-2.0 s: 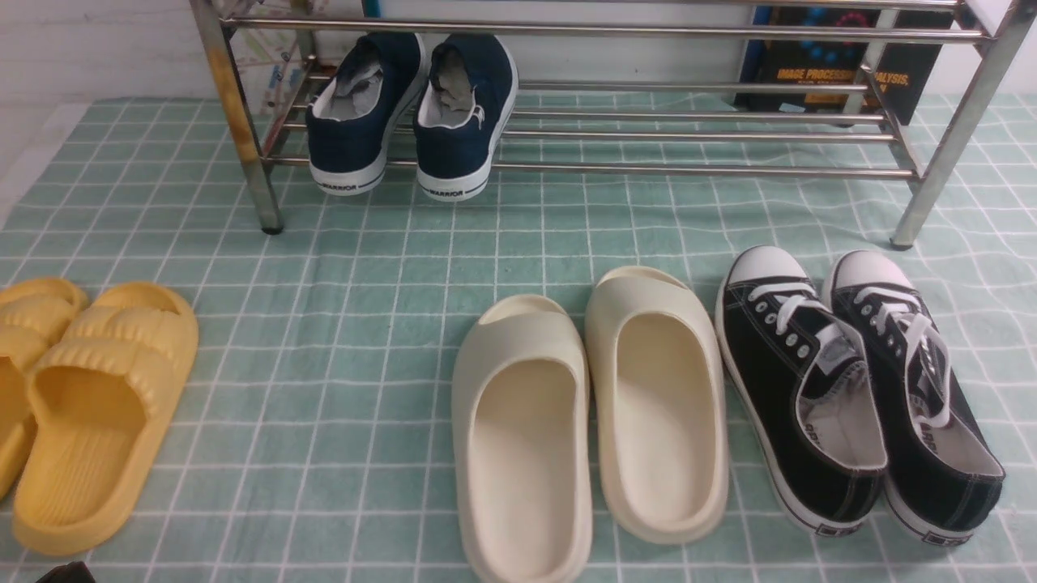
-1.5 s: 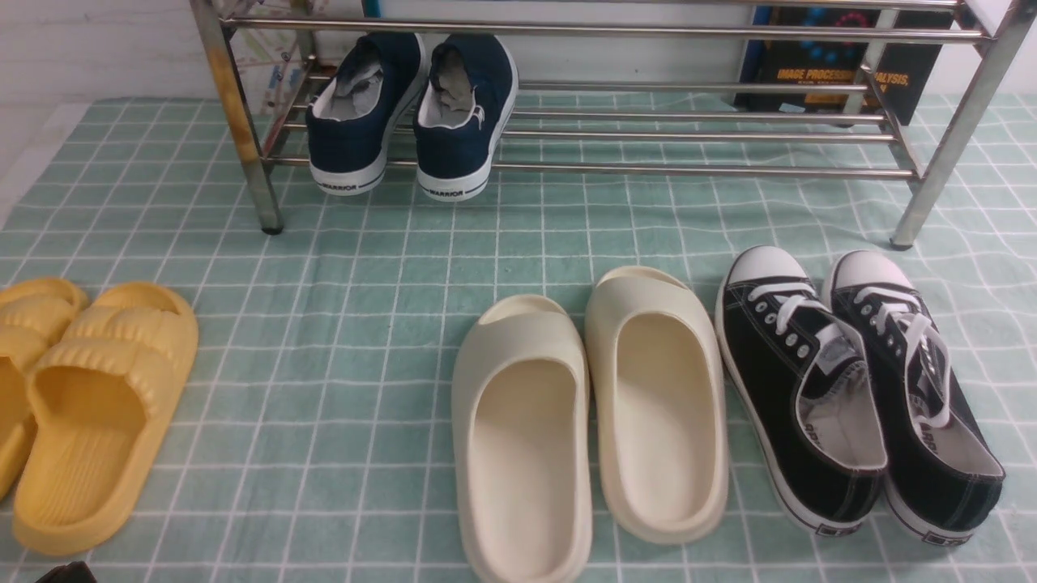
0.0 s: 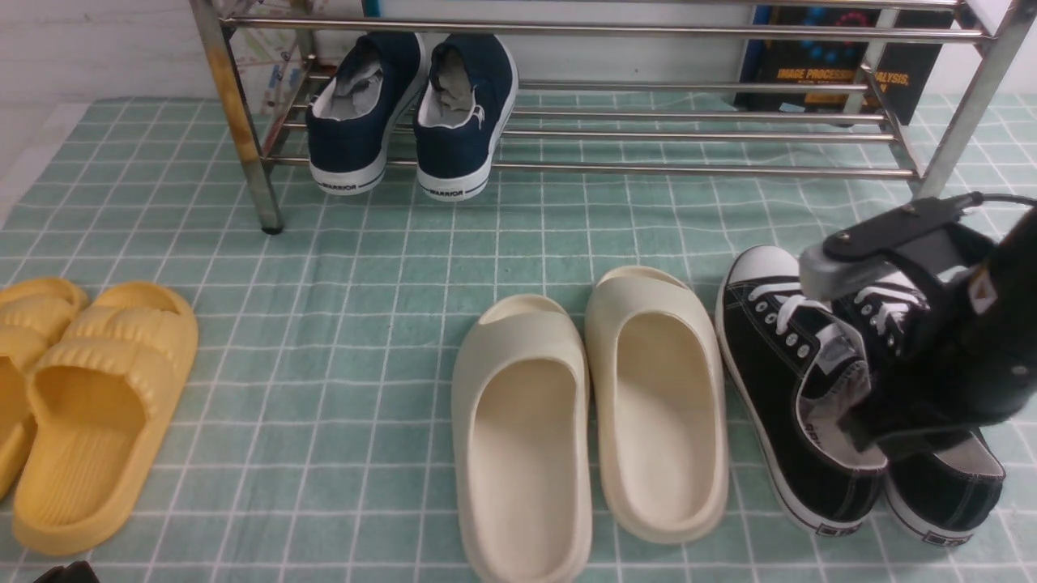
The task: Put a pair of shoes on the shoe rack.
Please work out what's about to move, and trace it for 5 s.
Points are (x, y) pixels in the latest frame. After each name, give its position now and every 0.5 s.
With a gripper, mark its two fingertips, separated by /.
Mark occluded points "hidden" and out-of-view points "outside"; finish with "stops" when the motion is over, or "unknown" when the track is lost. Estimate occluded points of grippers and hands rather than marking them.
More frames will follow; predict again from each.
black lace-up sneaker: (799, 390) (809, 391) (797, 325) (776, 223) (756, 141) (743, 133) (732, 126) stops
robot's right gripper: (884, 442)/(904, 432) (777, 464)/(822, 443) (826, 372)/(829, 371) (768, 239)/(770, 238) (731, 179)/(733, 178) (716, 160)/(724, 158) (740, 116)/(787, 99) (931, 190)/(932, 190) (948, 328)/(948, 328) (934, 443)/(951, 438) (900, 473)/(955, 458)

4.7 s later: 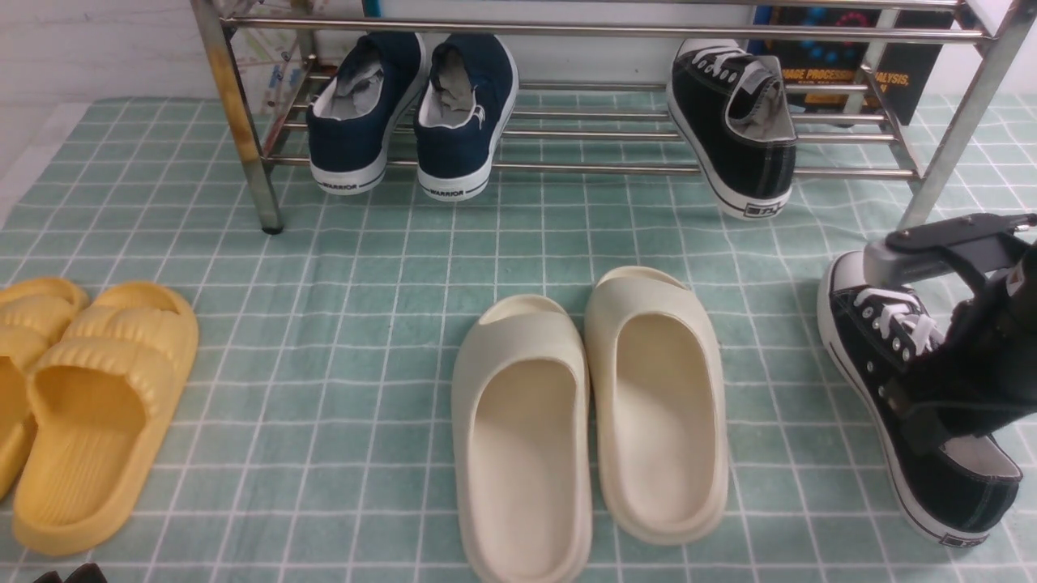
black lace-up sneaker: (919, 397) (916, 394) (915, 222) (882, 149) (839, 110) (825, 113) stops
robot's right gripper: (910, 440)/(964, 425) (900, 481)/(919, 475) (926, 266)/(929, 265) (871, 185)/(874, 184) (833, 143)/(835, 142) (823, 127)/(849, 117) (939, 104)/(986, 86) (995, 127)/(995, 127) (982, 134)/(984, 133) outside outside

